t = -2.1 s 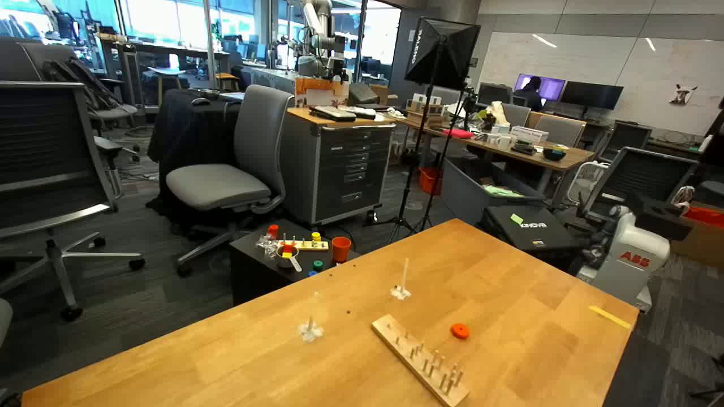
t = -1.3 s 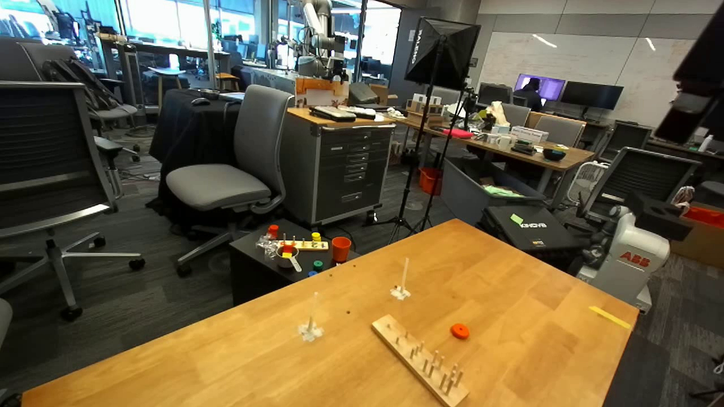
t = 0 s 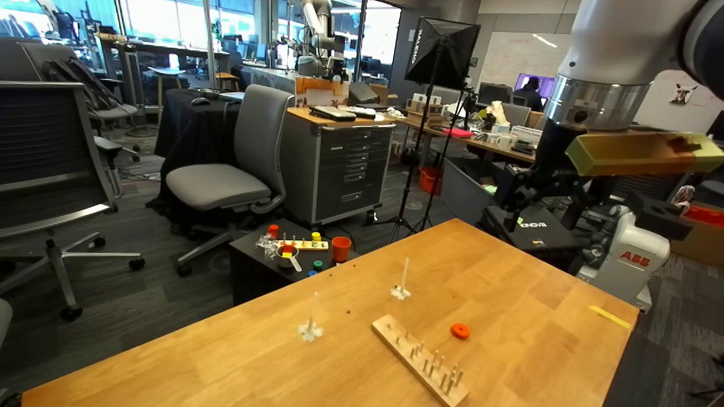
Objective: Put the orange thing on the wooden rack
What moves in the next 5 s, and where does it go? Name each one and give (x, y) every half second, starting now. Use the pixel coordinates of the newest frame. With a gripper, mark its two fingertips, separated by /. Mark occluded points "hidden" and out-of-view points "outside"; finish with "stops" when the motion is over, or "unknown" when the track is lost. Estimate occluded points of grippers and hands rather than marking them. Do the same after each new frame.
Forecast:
gripper: (563, 225)/(509, 228) (543, 248)/(491, 239) (547, 275)/(496, 270) (552, 275)/(502, 274) (543, 276)/(502, 286) (540, 253)/(503, 268) (543, 260)/(506, 275) (536, 271)/(498, 282) (513, 297)/(473, 301) (501, 307)/(463, 311) (497, 307)/(459, 312)

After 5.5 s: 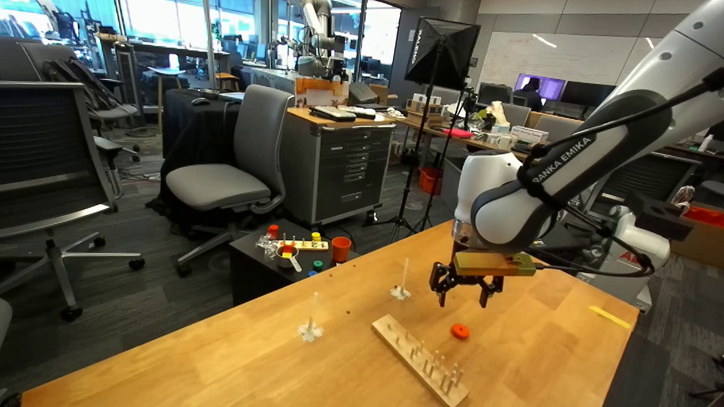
gripper: (481, 305)/(443, 305) (466, 310)/(428, 298) (481, 333)/(441, 333) (489, 327)/(449, 327) (484, 320)/(444, 316) (471, 318)/(430, 309) (484, 323)/(444, 319) (488, 332)/(447, 329) (487, 339)/(447, 337) (473, 343)/(432, 332) (464, 346)/(425, 332)

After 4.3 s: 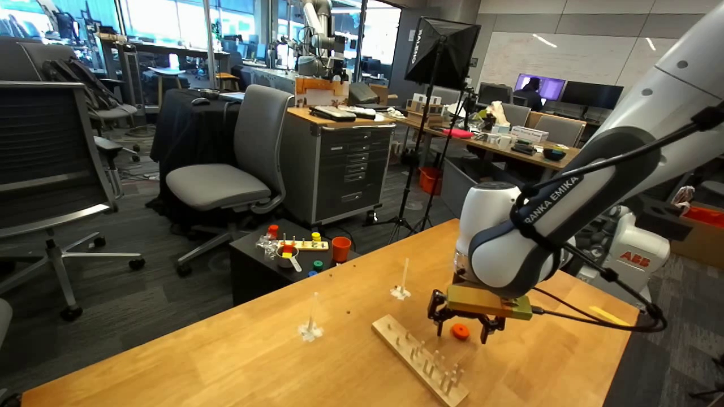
gripper: (481, 341)/(441, 335) (457, 341)/(418, 323) (473, 349)/(432, 339) (481, 357)/(441, 354) (484, 346)/(447, 350) (496, 350)/(466, 367) (498, 354)/(468, 371) (481, 341)/(450, 354) (483, 326)/(452, 337) (483, 324)/(452, 333) (472, 326)/(441, 333)

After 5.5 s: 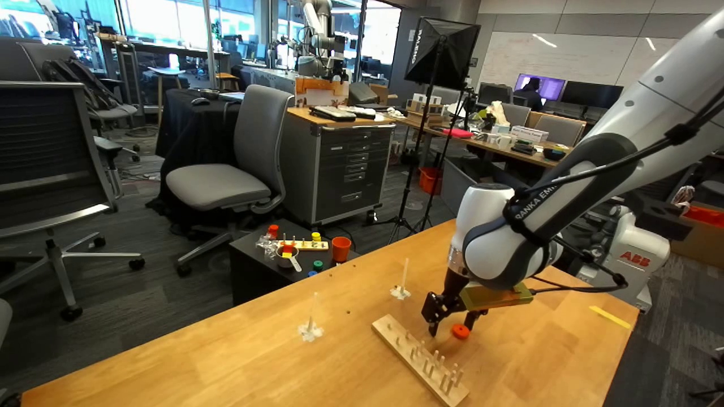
orange ring: (459, 331) (458, 331) (454, 331) (450, 331) (449, 332) (436, 339) (425, 331) (417, 327) (411, 326) stops
gripper: (466, 329)/(433, 334) (465, 329)/(435, 332) (456, 329)/(441, 329) (456, 330)/(442, 329) (455, 331)/(440, 330) (443, 336)/(427, 336) (430, 327)/(415, 328) (417, 321)/(402, 322) (412, 320)/(397, 321) (415, 325)/(400, 326) (416, 326)/(401, 327)

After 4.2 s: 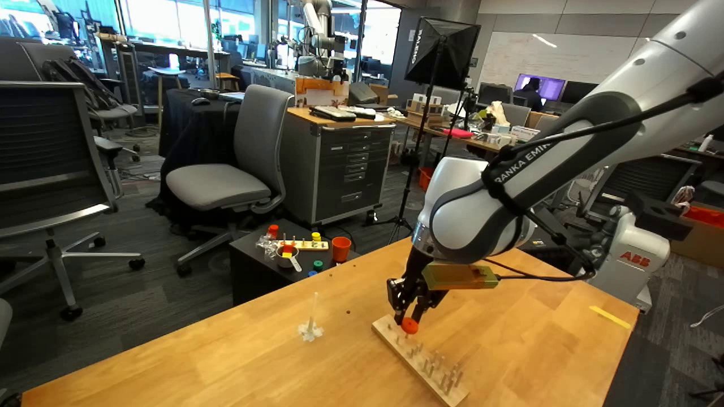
gripper: (413, 321)/(398, 323) (415, 326)/(400, 327) (416, 325)/(401, 327) (412, 325)/(397, 326) (410, 328)/(394, 329) (416, 320)/(382, 323) (405, 308)/(369, 311) (399, 319)/(363, 321) (402, 326)/(365, 327) (409, 332)/(373, 331) (411, 331)/(376, 330)

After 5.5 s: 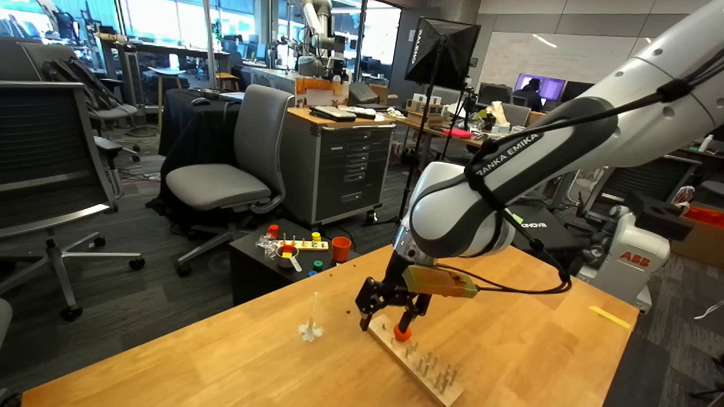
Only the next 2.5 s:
gripper: (400, 330)/(364, 329) (394, 332)/(357, 332) (394, 333)/(357, 332) (396, 336)/(359, 336) (398, 338)/(362, 337) (386, 308)/(349, 313)

